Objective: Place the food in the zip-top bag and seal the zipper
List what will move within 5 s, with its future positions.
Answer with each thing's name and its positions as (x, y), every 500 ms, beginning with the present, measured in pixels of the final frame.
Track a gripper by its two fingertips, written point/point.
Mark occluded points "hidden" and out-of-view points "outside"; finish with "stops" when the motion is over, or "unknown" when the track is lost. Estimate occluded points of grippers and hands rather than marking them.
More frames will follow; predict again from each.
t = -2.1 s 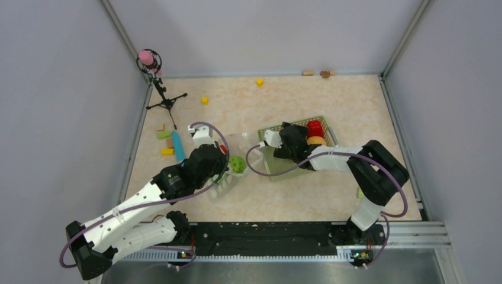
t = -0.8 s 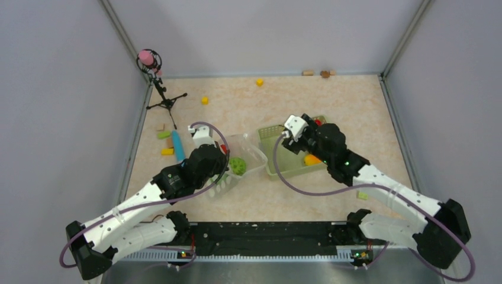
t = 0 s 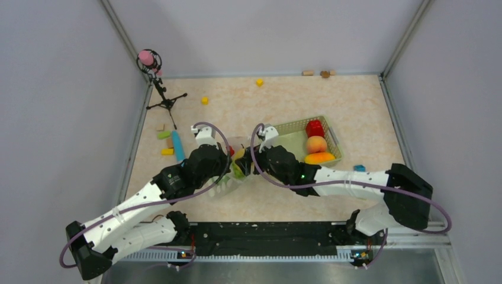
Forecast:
yellow pear: (240, 156) (238, 156) (236, 156) (233, 156) (233, 157) (229, 153) (233, 152) stops
bumpy green fruit: (238, 169) (239, 168) (238, 169) (238, 170) (238, 169) (236, 165) (243, 162) (246, 161) (245, 165) stops
green leafy vegetable: (221, 183) (223, 185) (222, 185) (220, 184) (220, 183) (221, 182) (239, 184) stops
small red chili pepper: (231, 151) hidden hidden (224, 150) (224, 151) hidden (244, 151) (246, 153) hidden (243, 155) (243, 154)
robot's left gripper: (230, 159)/(230, 159) (231, 162)/(231, 162) (226, 162)/(226, 162) (224, 159)/(224, 159) (224, 159)/(224, 159) (222, 159)/(222, 159) (215, 160)/(220, 160) (204, 160)/(219, 158) (206, 156)/(206, 156) stops
robot's right gripper: (237, 160)/(250, 154) (227, 146)/(244, 145) (222, 154)/(242, 148) (243, 157)/(262, 150) (262, 165)/(271, 163) (253, 154)/(253, 154) (249, 145)/(250, 144) (253, 143)/(254, 143) (245, 152)/(249, 148) (275, 142)/(299, 133) (302, 140)/(327, 141)

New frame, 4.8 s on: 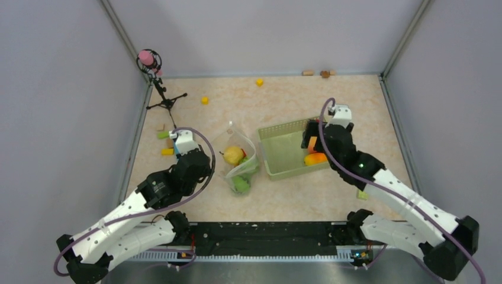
peach: (316, 144) hidden hidden (313, 141) (277, 132) (235, 142) (234, 146) (235, 164) stops
robot's right gripper: (304, 133)/(329, 134) (306, 144)/(329, 145) (305, 143)/(326, 145) (305, 136)/(323, 138) (267, 140)/(280, 132) (227, 151)/(237, 134) (226, 156)/(238, 140) (226, 158)/(240, 140) (244, 143)/(264, 128) (291, 122)/(315, 118) (301, 130)/(323, 125)

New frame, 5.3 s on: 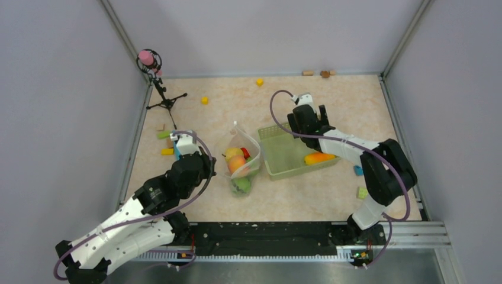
red bell pepper: hidden hidden hidden hidden (228, 150) (231, 150) hidden hidden (242, 147) stops
robot's right gripper: (301, 128)/(322, 122) (301, 129)/(319, 123) (304, 130)/(315, 126) (293, 122)/(306, 118) (225, 156)/(234, 144) (232, 145)/(242, 136) (229, 148)/(248, 134) (239, 142)/(263, 127) (292, 127)/(318, 128) (301, 143)/(325, 145) (305, 149)/(328, 149)

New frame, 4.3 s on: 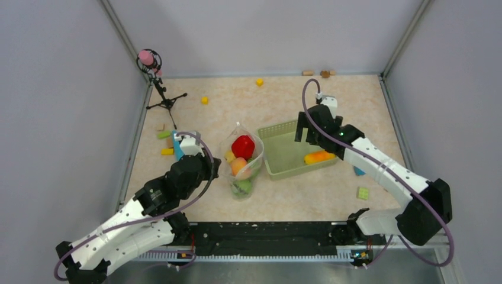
orange-yellow mango: (319, 158) (317, 158) (315, 159) (315, 159) (316, 159) (320, 158) (319, 155) (310, 149) (312, 148) (312, 137) (262, 131)
robot's right gripper: (300, 134)/(324, 137) (304, 150)/(327, 151) (303, 150)/(326, 151) (296, 145)/(318, 143) (306, 158)/(327, 150) (306, 158)/(324, 144) (306, 138)/(330, 135) (305, 144)/(328, 149) (303, 148)/(322, 153) (308, 135)/(321, 138) (256, 139)/(268, 134)

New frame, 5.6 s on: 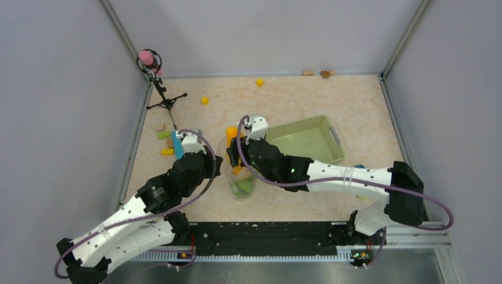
clear dotted zip-top bag: (242, 162) (240, 163) (240, 164) (242, 163) (243, 163) (254, 158) (268, 154) (275, 156) (280, 161) (283, 164) (284, 165)
green plastic basket: (302, 148) (302, 148) (302, 148) (302, 148) (302, 148) (306, 147) (315, 142) (322, 136) stops
yellow pear: hidden hidden hidden hidden hidden hidden (255, 163) (263, 168) (270, 177) (274, 180) (274, 180)
peach: (241, 169) (239, 170) (238, 171) (242, 171) (242, 172) (254, 167) (274, 160) (283, 164) (288, 168) (292, 171) (292, 171)
red bell pepper: hidden (243, 150) (242, 151) (245, 151) (244, 150) (253, 146) (264, 140) (268, 142) (270, 150) (271, 153) (274, 152)
orange-yellow mango: (233, 143) (232, 156) (230, 156) (235, 155) (236, 155) (250, 150) (264, 143) (271, 145) (272, 155) (274, 159) (277, 160)
bumpy green fruit: hidden hidden hidden hidden hidden hidden (283, 169) (292, 171) (298, 175) (301, 178) (301, 180)
green leafy vegetable: (243, 187) (242, 190) (241, 192) (241, 192) (244, 192) (257, 187) (279, 181) (290, 181) (298, 184) (302, 187) (299, 189)
robot's left gripper: (221, 158)/(221, 158) (219, 158)/(219, 158) (220, 162)/(220, 162) (228, 162)/(228, 162) (228, 164)/(228, 164) (210, 158)/(228, 151) (209, 145)/(231, 141) (223, 145)/(240, 148) (241, 138)/(253, 150) (243, 140)/(253, 154) (253, 141)/(259, 155)
robot's right gripper: (227, 149)/(244, 143) (225, 160)/(246, 148) (234, 198)/(251, 176) (226, 197)/(246, 178) (238, 170)/(238, 170) (258, 161)/(258, 161) (295, 139)/(296, 139) (291, 150)/(291, 150) (295, 159)/(296, 158) (298, 161)/(299, 161) (298, 164)/(298, 163)

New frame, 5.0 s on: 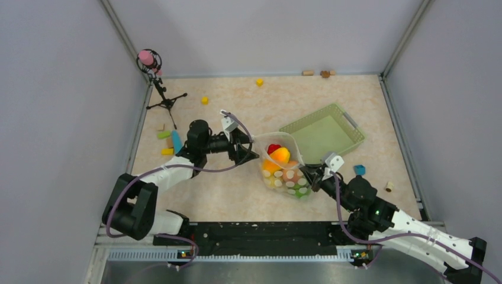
clear dotted zip-top bag: (284, 165) (285, 165) (284, 164) (285, 172) (273, 178) (270, 182) (267, 185) (266, 186) (268, 189) (264, 193) (262, 194)
yellow pear: (274, 180) (275, 180) (275, 182) (280, 190) (269, 201) (267, 201) (264, 200) (265, 199) (264, 201) (260, 206) (257, 207)
peach: (292, 171) (292, 171) (294, 170) (297, 174) (284, 179) (283, 184) (283, 187) (281, 187) (281, 191) stops
red bell pepper: (275, 152) (275, 154) (273, 156) (269, 169) (257, 186) (255, 187) (252, 186) (250, 190) stops
orange-yellow mango: (277, 160) (277, 162) (278, 162) (282, 167) (269, 176) (267, 177) (264, 178) (266, 178) (267, 179) stops
bumpy green fruit: (301, 180) (301, 180) (302, 179) (306, 180) (291, 186) (289, 187) hidden hidden hidden hidden hidden
green leafy vegetable: (299, 189) (300, 188) (300, 187) (303, 187) (284, 196) (282, 195) hidden hidden hidden hidden hidden
robot's left gripper: (254, 141)/(259, 155) (259, 143)/(260, 154) (259, 149)/(259, 149) (255, 164)/(255, 164) (252, 177)/(252, 177) (250, 180)/(250, 180) (247, 177)/(247, 177) (247, 176)/(247, 176) (246, 177)/(246, 177) (239, 169)/(248, 191) (242, 162)/(251, 186)
robot's right gripper: (298, 164)/(298, 164) (298, 165)/(298, 165) (302, 164)/(302, 163) (314, 162)/(315, 162) (299, 172)/(315, 162) (263, 180)/(270, 156) (255, 187)/(253, 157) (247, 178)/(245, 164) (250, 173)/(250, 172) stops

